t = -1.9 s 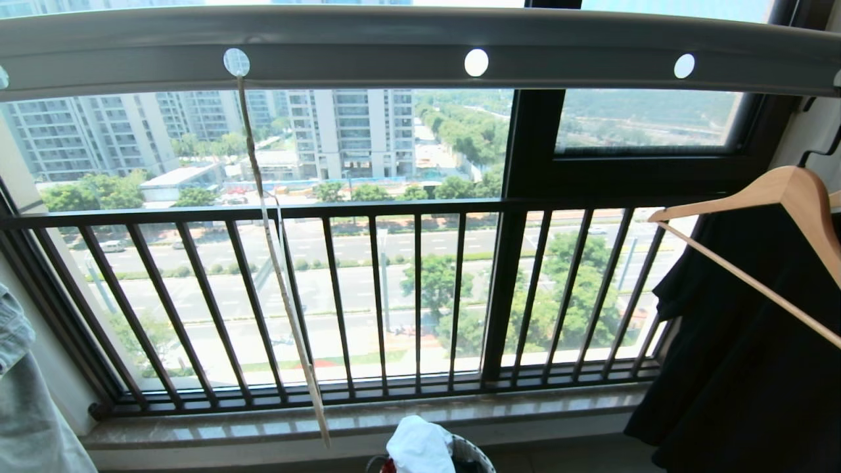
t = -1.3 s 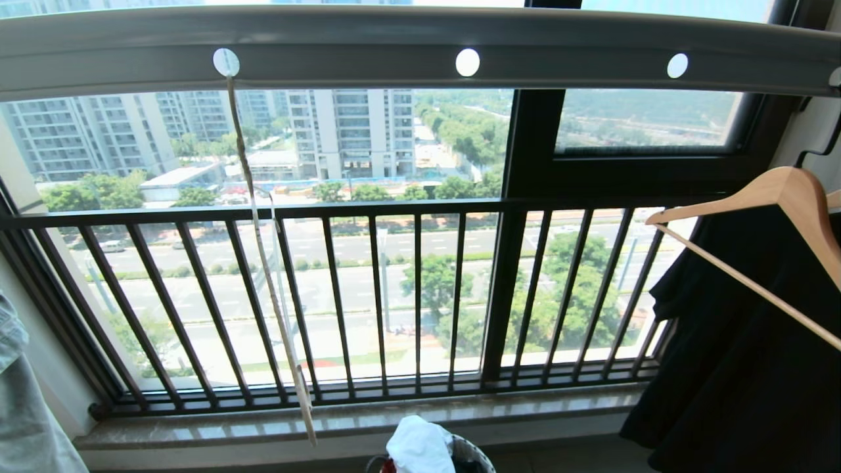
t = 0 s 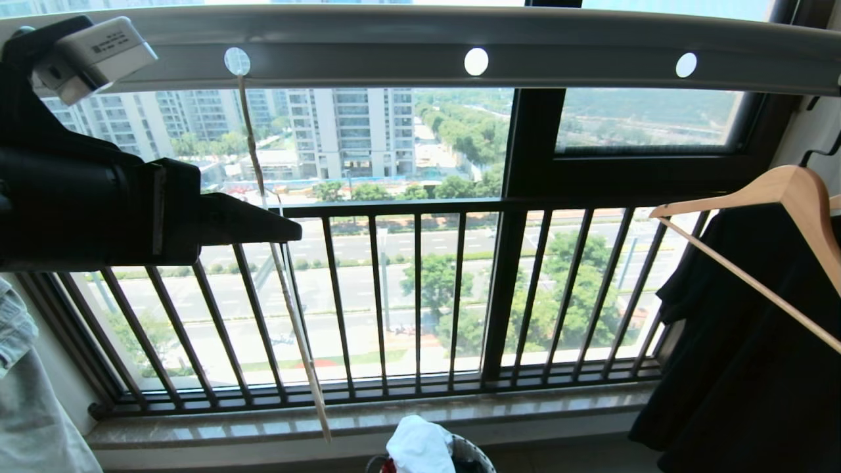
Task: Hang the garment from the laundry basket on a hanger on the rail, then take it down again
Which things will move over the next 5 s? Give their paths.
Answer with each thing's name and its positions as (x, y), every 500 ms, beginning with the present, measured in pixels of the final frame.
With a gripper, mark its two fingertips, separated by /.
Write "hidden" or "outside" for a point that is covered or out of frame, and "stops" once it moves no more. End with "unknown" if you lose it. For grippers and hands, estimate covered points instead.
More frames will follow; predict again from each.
cream wire hanger: (280, 251) (276, 252) (273, 253) (263, 254) (231, 263) (189, 260) (160, 237) (145, 213) (177, 277) (287, 337) (351, 361)
robot's left gripper: (225, 233)/(297, 227) (235, 252)/(326, 253) (214, 256)/(312, 256) (227, 246)/(304, 242) (252, 259)/(258, 258) (194, 256)/(201, 255) (203, 209)/(210, 208) (140, 187)/(146, 186) (130, 329)/(133, 332) (266, 390)/(270, 396) (337, 361)/(340, 366)

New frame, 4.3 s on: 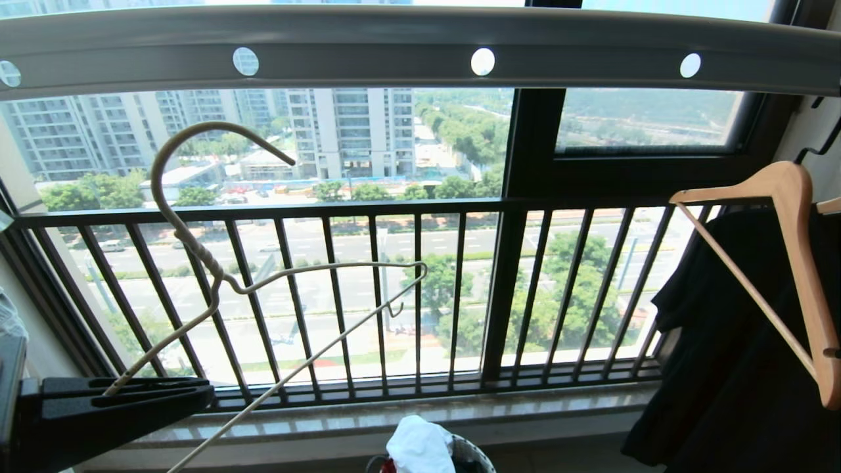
cream wire hanger: (242, 325) (339, 352) (360, 369) (373, 377) stops
robot's left gripper: (204, 384)/(208, 389) (320, 373)/(324, 378) (346, 367)/(348, 371) (357, 387)/(358, 391) stops

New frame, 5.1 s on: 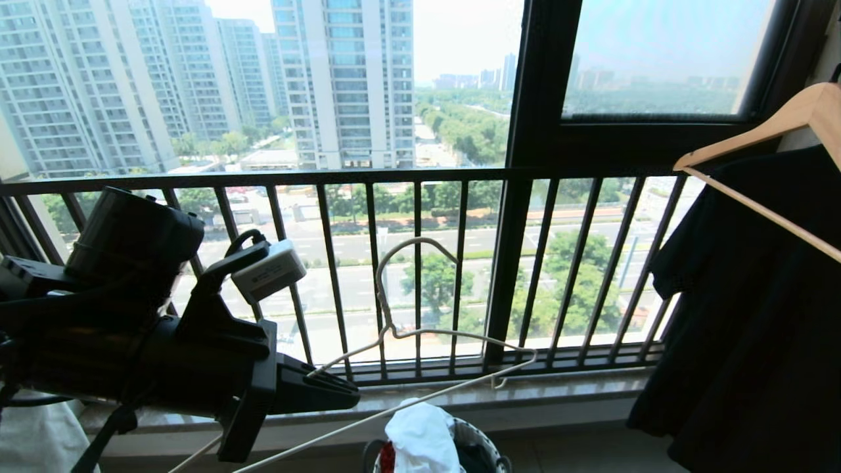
cream wire hanger: (372, 376) (369, 368) (369, 367) (368, 366) (368, 366) (367, 365) stops
white T-shirt: (423, 449) (425, 444) (427, 435) (429, 425) (430, 414) (431, 404) (431, 403) (431, 403) (431, 402) (431, 400) (431, 394)

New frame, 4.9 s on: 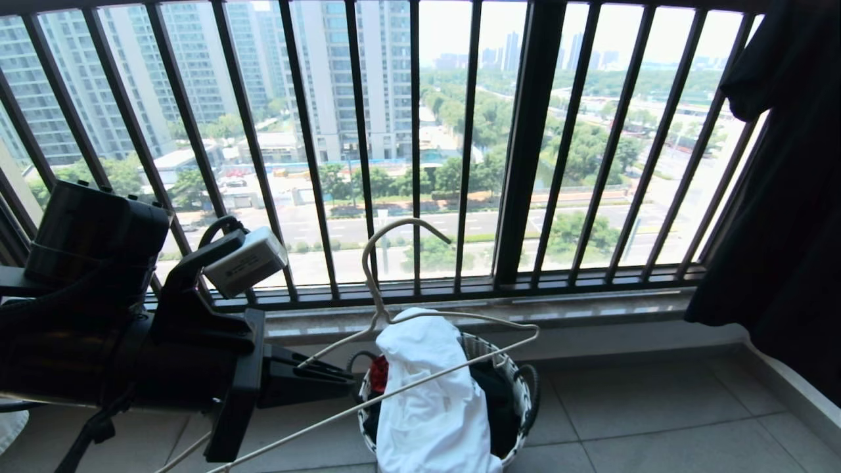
cream wire hanger: (363, 361) (361, 360) (359, 359) (359, 359) (352, 353) (334, 335) (308, 314) (274, 275) (244, 243) (218, 218) (192, 193)
white T-shirt: (431, 397) (432, 387) (433, 377) (435, 367) (435, 358) stops
robot's left gripper: (346, 376)/(348, 381) (346, 376)/(348, 381) (345, 376)/(347, 381) (345, 377)/(346, 382) (340, 370)/(342, 375) (331, 359)/(333, 364) (306, 335)/(307, 340) (282, 299)/(285, 302) (255, 251)/(257, 253) (223, 221)/(226, 222) (203, 209)/(206, 210)
robot's right gripper: outside outside outside outside outside outside outside outside (680, 314)/(682, 314) (515, 283)/(516, 282) (420, 304)/(444, 288)

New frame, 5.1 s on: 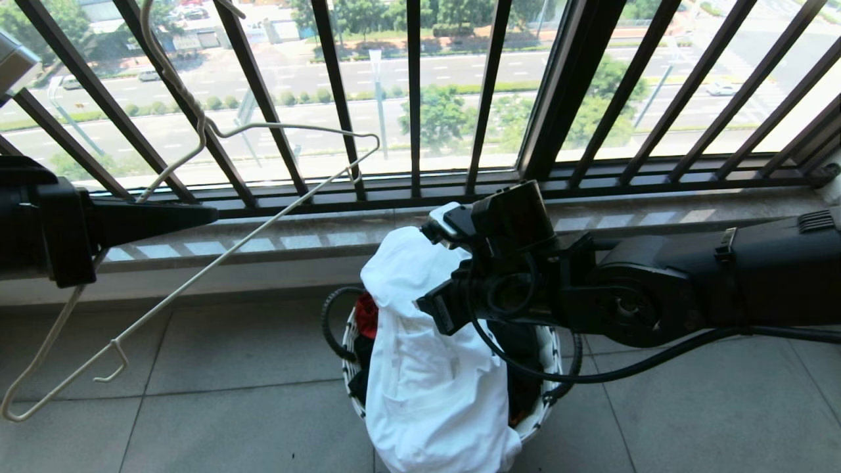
cream wire hanger: (192, 193) (180, 186) stops
robot's left gripper: (203, 209)/(206, 210) (191, 202)/(193, 203) (185, 199)/(189, 200) stops
robot's right gripper: (409, 305)/(437, 286) (372, 317)/(414, 281) (375, 337)/(417, 292) (394, 302)/(414, 282) (420, 282)/(421, 281) (449, 297)/(450, 296) (429, 265)/(430, 264) (419, 289)/(443, 270) (408, 279)/(445, 247) (410, 257)/(435, 238) (420, 232)/(421, 232)

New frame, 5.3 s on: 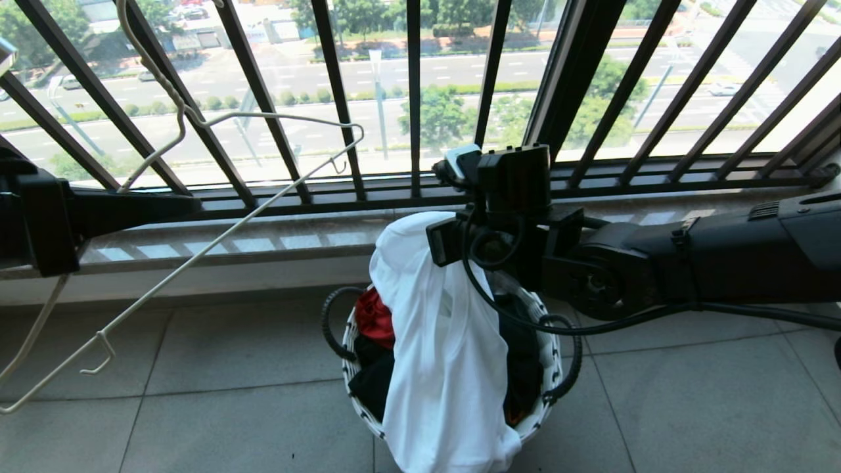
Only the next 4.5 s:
cream wire hanger: (175, 184) (170, 185) (167, 186) (176, 190) (175, 191) (170, 190) (164, 206) (158, 231) (151, 256) (198, 278)
white T-shirt: (442, 346) (443, 342) (446, 339) (446, 341) (447, 345) (447, 354) (451, 349) (457, 337) (464, 325) (457, 330)
robot's left gripper: (186, 199)/(189, 200) (181, 201)/(184, 202) (176, 200)/(179, 201) (190, 205)/(193, 206) (190, 204)/(193, 206) (186, 203)/(189, 205) (185, 207)/(187, 208) (204, 233)/(206, 235) (147, 290)/(148, 293) (185, 330)/(184, 337)
robot's right gripper: (433, 222)/(434, 222) (440, 209)/(442, 208) (438, 207)/(439, 206) (442, 216)/(444, 215) (444, 215)/(446, 215) (444, 225)/(446, 224) (446, 224)/(447, 223) (461, 183)/(463, 183) (474, 151)/(476, 151) (459, 159)/(461, 159)

